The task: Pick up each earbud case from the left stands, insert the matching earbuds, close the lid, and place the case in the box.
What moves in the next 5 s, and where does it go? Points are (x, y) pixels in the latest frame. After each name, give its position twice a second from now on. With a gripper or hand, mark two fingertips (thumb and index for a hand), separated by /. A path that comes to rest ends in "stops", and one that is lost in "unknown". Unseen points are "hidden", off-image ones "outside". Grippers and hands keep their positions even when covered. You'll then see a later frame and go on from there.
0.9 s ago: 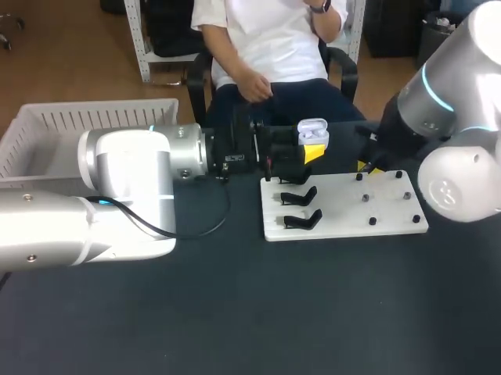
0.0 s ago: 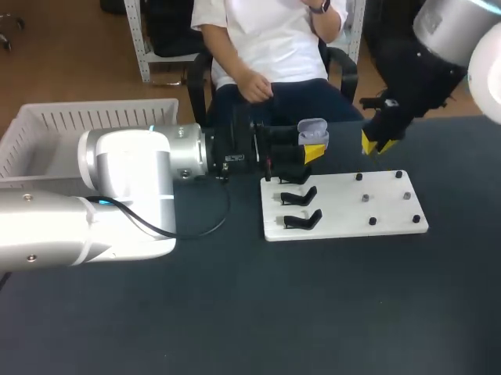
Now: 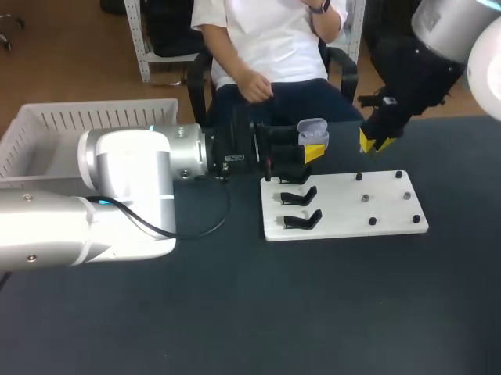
small lavender earbud: (364, 151) (361, 147) (357, 143) (339, 143) (324, 138) (316, 137) (312, 136) (308, 136) stops
robot's right gripper: (371, 150)/(378, 150) (363, 139)/(371, 138) (363, 139)/(371, 138) (344, 141)/(352, 139) (328, 136)/(335, 133) (312, 133)/(319, 130) (309, 132)/(316, 128) (309, 132)/(316, 128) (308, 134)/(315, 130) (308, 136)/(315, 133) (300, 137)/(317, 128)

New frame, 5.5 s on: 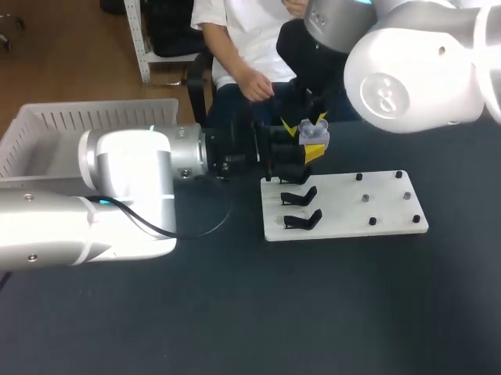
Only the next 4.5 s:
lavender earbud case: (314, 137) (314, 137) (314, 137) (314, 138) (314, 140) (267, 107) (197, 104) (150, 111) (144, 136) (146, 155)
hand on the left: (273, 94)/(268, 98) (273, 94)/(268, 98) (273, 82)/(273, 96) (274, 72)/(276, 93) (275, 70)/(274, 87) (287, 107)/(279, 115) (290, 116)/(282, 122) (291, 121)/(283, 127) (289, 120)/(283, 127) (287, 120)/(283, 127)
hand on the right: (288, 0)/(283, 2) (286, 1)/(280, 6) (283, 39)/(280, 54) (279, 69)/(279, 93) (282, 67)/(279, 88) outside outside outside outside outside
robot's left gripper: (321, 137)/(323, 146) (321, 137)/(323, 146) (321, 137)/(323, 146) (321, 137)/(323, 147) (321, 137)/(323, 146) (278, 107)/(281, 116) (195, 90)/(200, 99) (150, 110)/(156, 117) (142, 128)/(148, 135) (141, 116)/(160, 140)
robot's right gripper: (295, 134)/(313, 125) (303, 104)/(325, 98) (312, 115)/(337, 113) (313, 121)/(338, 119) (315, 118)/(348, 118) (349, 119)/(394, 124) (350, 175)/(396, 184) (334, 213)/(381, 220) (332, 215)/(380, 223) (334, 204)/(379, 206)

